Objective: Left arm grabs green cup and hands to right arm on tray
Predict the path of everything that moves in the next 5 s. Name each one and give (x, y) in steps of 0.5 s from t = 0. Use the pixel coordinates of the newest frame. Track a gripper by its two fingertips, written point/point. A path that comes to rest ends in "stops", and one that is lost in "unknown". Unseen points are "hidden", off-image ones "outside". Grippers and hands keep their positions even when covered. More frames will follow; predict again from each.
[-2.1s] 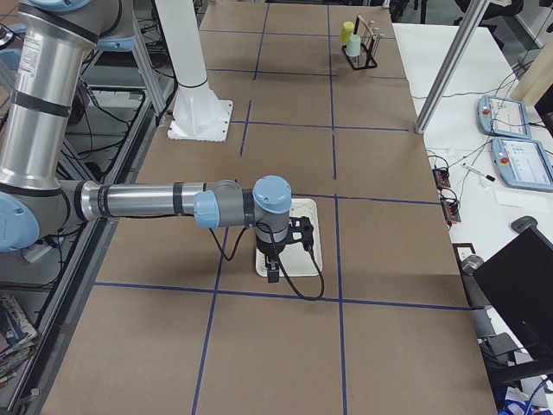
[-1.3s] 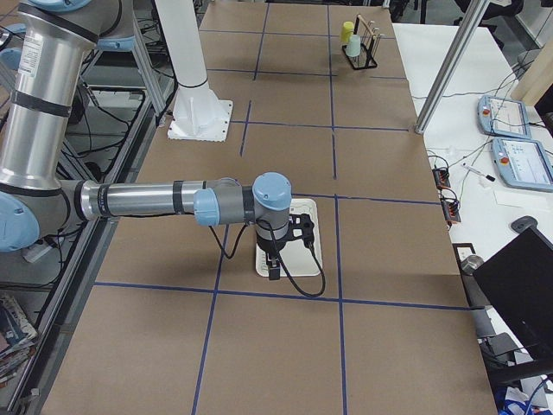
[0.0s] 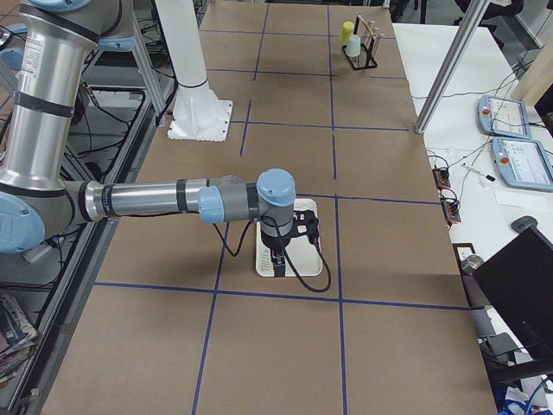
robot's left gripper: outside/(331, 2) (344, 19)/(345, 27) (348, 31)/(350, 40) (348, 36)/(351, 46) (348, 39)/(351, 49) (350, 41)/(353, 51) (351, 43)/(354, 53) (351, 44)/(354, 53) (352, 45)/(354, 53) (353, 45)/(354, 52) (354, 40)/(355, 47)

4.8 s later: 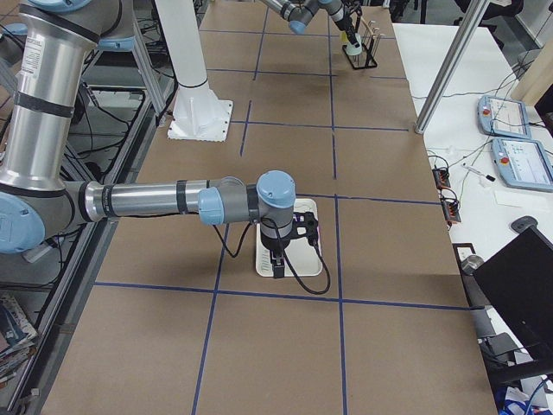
pale green cup: (354, 44) (357, 34) (354, 31) (348, 32) (339, 36) (326, 45) (313, 55) (306, 57) (300, 58) (294, 59) (290, 60)
robot's left gripper: (353, 43)/(355, 50) (356, 34)/(357, 42) (355, 22)/(356, 30) (349, 25)/(351, 31) (339, 39)/(343, 41) (327, 52)/(333, 49) (313, 61)/(319, 55) (303, 64)/(309, 56) (298, 63)/(304, 54) (295, 66)/(299, 55) (289, 71)/(294, 60)
robot's right gripper: (273, 247)/(277, 274) (273, 247)/(277, 275) (275, 246)/(279, 273) (287, 232)/(292, 259) (306, 198)/(308, 224) (312, 157)/(314, 183) (310, 120)/(311, 147) (293, 91)/(293, 117) (279, 72)/(278, 95) (274, 63)/(273, 85) (281, 57)/(279, 78)

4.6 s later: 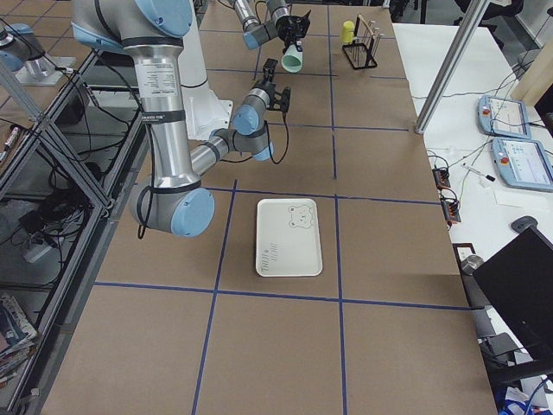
robot's left gripper: (294, 67)/(299, 55) (287, 72)/(292, 61) (284, 73)/(289, 62) stops
robot's right gripper: (275, 63)/(273, 84) (284, 55)/(280, 76) (289, 50)/(286, 71) (290, 48)/(287, 69) (291, 46)/(287, 67) (289, 48)/(285, 68) (287, 48)/(284, 67) (287, 51)/(285, 62) stops

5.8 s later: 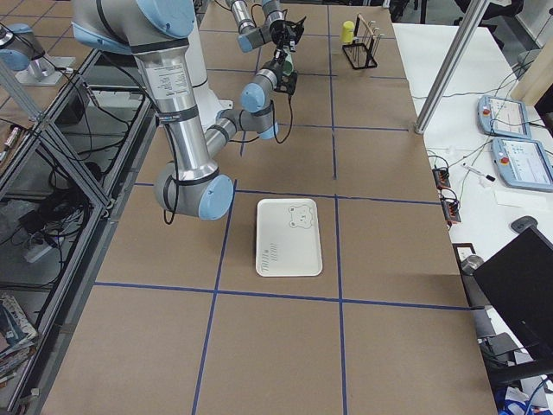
pale green cup: (284, 65) (288, 71) (295, 87) (311, 124) (325, 160) (315, 204) (301, 223) (291, 234) stops
robot's left gripper: (283, 72)/(291, 56) (302, 68)/(310, 51) (316, 74)/(323, 67) (326, 51)/(328, 51) (329, 25)/(326, 30) (323, 5)/(319, 11) (308, 0)/(305, 6) stops
robot's right gripper: (284, 56)/(284, 57) (284, 63)/(284, 64) (305, 90)/(305, 91) (322, 123)/(322, 123) (324, 156)/(324, 157) (313, 194)/(313, 195) (295, 218)/(295, 219) (290, 227)/(290, 228) (290, 223)/(290, 224) (289, 223)/(289, 225) (292, 209)/(292, 225)

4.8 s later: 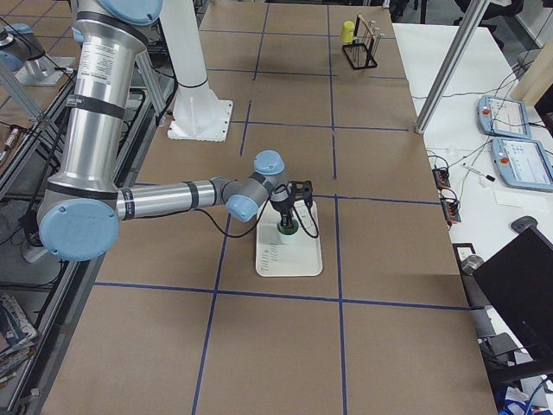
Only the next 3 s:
robot's right gripper: (290, 218)/(290, 227) (292, 203)/(293, 225) (287, 220)/(292, 244) (271, 241)/(274, 268) (269, 245)/(271, 273) stops

